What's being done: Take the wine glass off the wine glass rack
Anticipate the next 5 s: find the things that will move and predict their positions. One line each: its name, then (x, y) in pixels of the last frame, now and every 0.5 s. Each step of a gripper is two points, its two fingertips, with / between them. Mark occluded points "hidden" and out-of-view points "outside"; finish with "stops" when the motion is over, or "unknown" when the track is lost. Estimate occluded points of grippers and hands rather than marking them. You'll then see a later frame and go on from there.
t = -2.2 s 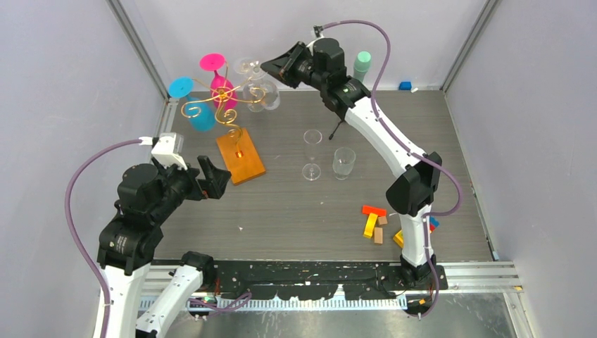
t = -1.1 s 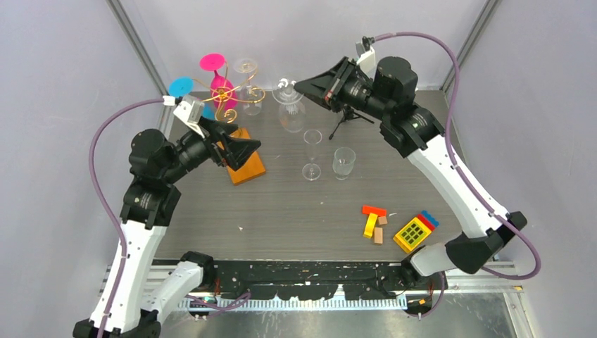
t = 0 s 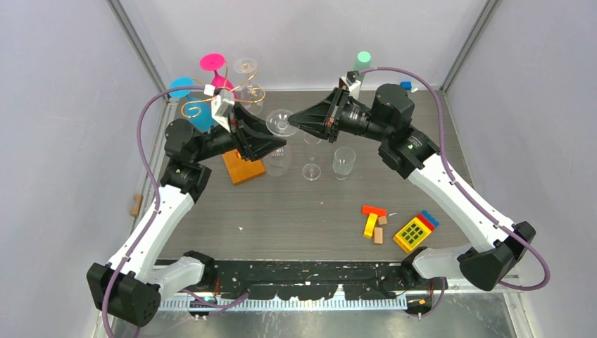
clear wine glass: (278, 146) (276, 146) (272, 139) (260, 127) (249, 121) (244, 115) (241, 109) (273, 110) (319, 130) (366, 153) (379, 171)
robot's left gripper: (282, 130)/(286, 140) (288, 142)/(288, 143) (279, 124)/(280, 125) (250, 99)/(251, 99) (241, 100)/(242, 99) (240, 96)/(240, 95) (242, 98)/(245, 94) (236, 127)/(253, 139) (192, 138)/(224, 145) (174, 144)/(209, 146) (173, 145)/(209, 147)
robot's right gripper: (289, 120)/(290, 121) (284, 120)/(284, 121) (293, 126)/(299, 140) (301, 136)/(305, 148) (280, 134)/(279, 142) (271, 127)/(270, 131) (269, 120)/(268, 120) (286, 118)/(286, 118) (354, 129)/(355, 129) (386, 152)/(387, 152) (375, 166)/(376, 167)

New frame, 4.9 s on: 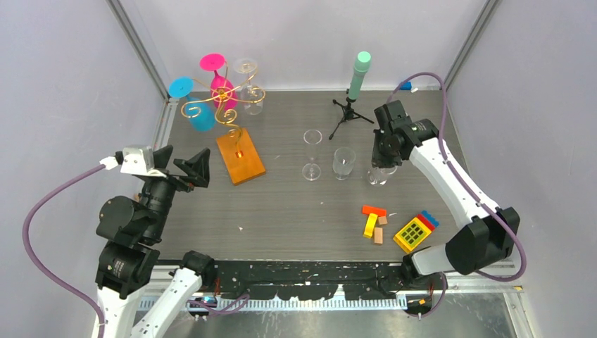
robot's left gripper: (173, 144)/(208, 146) (178, 146)/(213, 149) (178, 142)/(214, 144) (176, 124)/(213, 122) (177, 95)/(210, 88) (156, 104)/(169, 83) (165, 96)/(168, 83) (174, 92)/(174, 89) (172, 85)/(172, 85) (171, 76)/(171, 75) (182, 80)/(182, 79)
robot's right gripper: (377, 165)/(378, 165) (373, 165)/(376, 165) (368, 156)/(377, 157) (371, 140)/(384, 142) (368, 146)/(379, 150) (362, 157)/(372, 160) (356, 161)/(365, 165) (356, 161)/(364, 165) (360, 159)/(369, 163) stops

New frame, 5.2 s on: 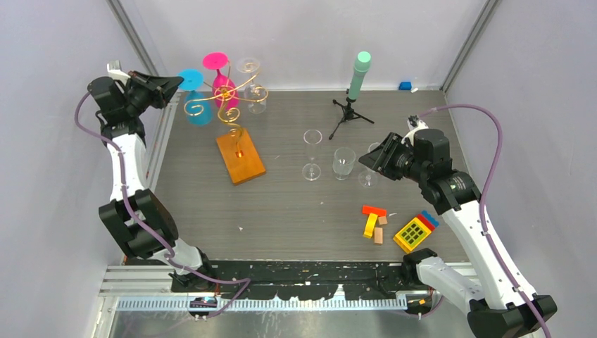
blue wine glass: (196, 99) (192, 102) (192, 99) (196, 95) (190, 104) (178, 100) (198, 65) (256, 73) (297, 89) (311, 92) (316, 94)
robot's left gripper: (182, 79)/(182, 78) (178, 83)/(178, 82) (173, 79)/(173, 78) (185, 73)/(185, 73) (175, 84)/(175, 84) (147, 80)/(147, 79) (163, 43)/(163, 43) (228, 54)/(228, 53) (280, 70)/(280, 69) stops
robot's right gripper: (362, 159)/(370, 163) (363, 160)/(371, 165) (363, 161)/(371, 165) (364, 160)/(372, 165) (364, 160)/(372, 165) (362, 158)/(378, 166) (360, 156)/(376, 163) (348, 132)/(356, 141) (343, 110)/(340, 118) (338, 108)/(333, 115) (336, 110)/(333, 110)

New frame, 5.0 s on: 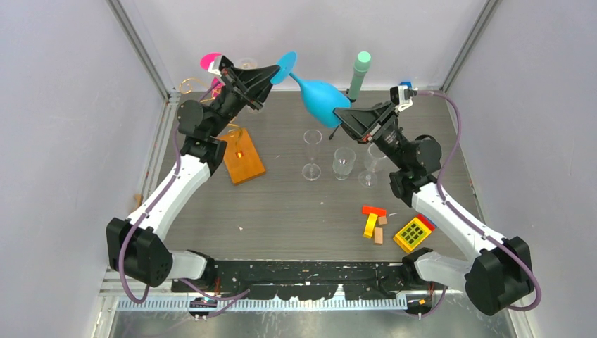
blue wine glass: (315, 93) (321, 96) (369, 107) (411, 124) (411, 162) (405, 169) stops
robot's left gripper: (280, 68)/(279, 67) (291, 83)/(276, 65) (285, 124)/(290, 122) (264, 142)/(281, 147) (258, 148)/(276, 155) (255, 149)/(274, 156) (249, 133)/(271, 138) (229, 81)/(253, 73) (193, 71)/(203, 56) (198, 67)/(205, 55) (203, 66)/(208, 55)
robot's right gripper: (335, 110)/(333, 110) (337, 105)/(337, 105) (383, 112)/(383, 112) (403, 131)/(403, 131) (400, 154)/(400, 154) (396, 161)/(398, 161) (394, 149)/(404, 152) (394, 135)/(403, 139) (390, 144)/(398, 148) (390, 150)/(398, 154) (390, 150)/(399, 154)

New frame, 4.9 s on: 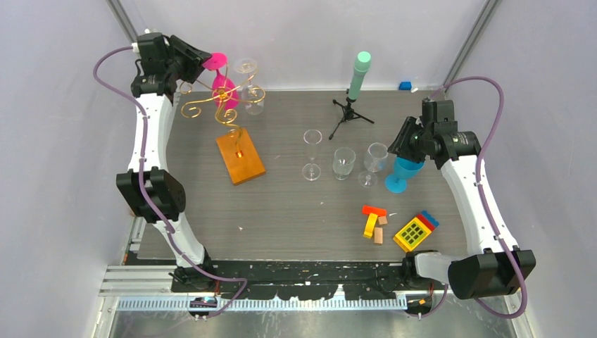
pink wine glass: (222, 82) (220, 82) (215, 81) (216, 80) (226, 72) (218, 78) (204, 78) (185, 64) (186, 39) (226, 43) (269, 64)
robot's left gripper: (203, 66)/(209, 54) (206, 64)/(209, 53) (205, 58)/(205, 58) (205, 56)/(205, 55) (213, 49)/(214, 49) (207, 57)/(207, 56) (189, 57)/(189, 56) (172, 45)/(172, 45) (160, 15)/(161, 15) (209, 27)/(209, 26) (243, 45)/(243, 45)
robot's right gripper: (390, 150)/(399, 154) (391, 150)/(399, 154) (391, 150)/(400, 154) (391, 150)/(400, 154) (392, 150)/(400, 154) (391, 150)/(400, 154) (386, 148)/(398, 154) (379, 145)/(394, 152) (376, 140)/(394, 150) (370, 138)/(385, 148) (375, 127)/(379, 131)

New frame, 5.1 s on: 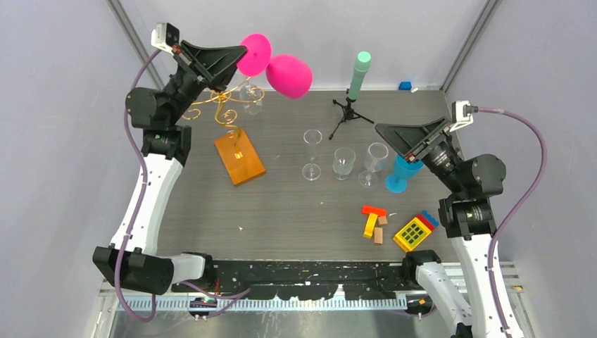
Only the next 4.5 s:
pink wine glass: (277, 68) (315, 97) (326, 101) (333, 102) (341, 119) (353, 154) (361, 191) (359, 199) stops
robot's left gripper: (246, 47)/(245, 47) (282, 69)/(282, 68) (291, 71)/(290, 70) (296, 78)/(284, 67) (280, 129)/(280, 124) (249, 155)/(272, 158) (246, 158)/(271, 161) (241, 157)/(267, 161) (236, 157)/(263, 162) (238, 123)/(265, 124)
robot's right gripper: (379, 123)/(379, 126) (382, 102)/(373, 105) (359, 114)/(349, 113) (359, 112)/(359, 112) (357, 113)/(357, 113) (357, 164)/(357, 164) (367, 188)/(367, 188) (351, 192)/(351, 192) (343, 197)/(348, 195) (336, 185)/(351, 180)

